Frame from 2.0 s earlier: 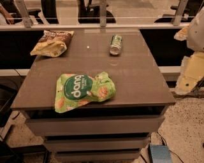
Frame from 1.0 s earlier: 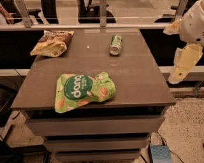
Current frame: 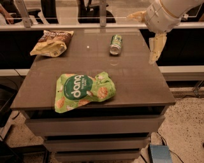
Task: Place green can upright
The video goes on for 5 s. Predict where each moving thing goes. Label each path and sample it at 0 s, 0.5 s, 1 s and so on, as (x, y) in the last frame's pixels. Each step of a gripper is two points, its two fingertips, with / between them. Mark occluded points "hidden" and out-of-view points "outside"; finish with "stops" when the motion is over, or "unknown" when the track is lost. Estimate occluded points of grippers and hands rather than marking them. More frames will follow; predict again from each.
robot gripper: (127, 18)/(151, 63) (124, 20)/(152, 62) (120, 21)/(153, 62) (108, 29)/(150, 53) (102, 31)/(146, 43) (102, 31)/(143, 38) (102, 29)/(141, 33) (105, 29)/(142, 33) (106, 30)/(143, 35) (108, 32)/(142, 38) (110, 37)/(136, 41)

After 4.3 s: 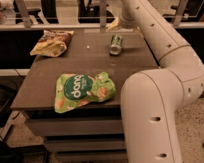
green can: (116, 45) (118, 45) (119, 45) (119, 45) (113, 43) (110, 38) (109, 35) (111, 35) (113, 35) (112, 35) (108, 33)
robot gripper: (107, 31)/(143, 37) (109, 36)/(138, 40) (111, 40)/(132, 43) (112, 43)/(127, 45) (107, 39)/(122, 41) (103, 34)/(119, 37) (101, 32)/(118, 35) (102, 31)/(120, 33) (103, 30)/(119, 30) (100, 28)/(115, 26) (97, 24)/(110, 21)

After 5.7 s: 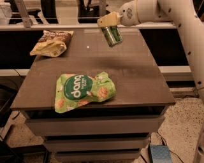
green can: (111, 32) (107, 31) (107, 31) (113, 30) (115, 30) (115, 35) (121, 39) (126, 45) (130, 50) (132, 54) (132, 58)
robot gripper: (98, 24)/(110, 19) (95, 24)/(105, 18) (96, 24)/(105, 16) (102, 25)/(111, 14) (104, 25)/(113, 14) (106, 31)/(112, 18) (113, 36)/(117, 22) (119, 41)/(124, 28) (123, 46)/(127, 34) (125, 50)/(129, 38) (126, 53)/(130, 42)

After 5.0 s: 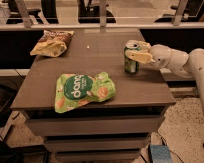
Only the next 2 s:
robot gripper: (126, 53)/(130, 42) (126, 55)/(130, 43) (126, 58)/(129, 45) (133, 64)/(133, 40) (144, 62)/(143, 32)

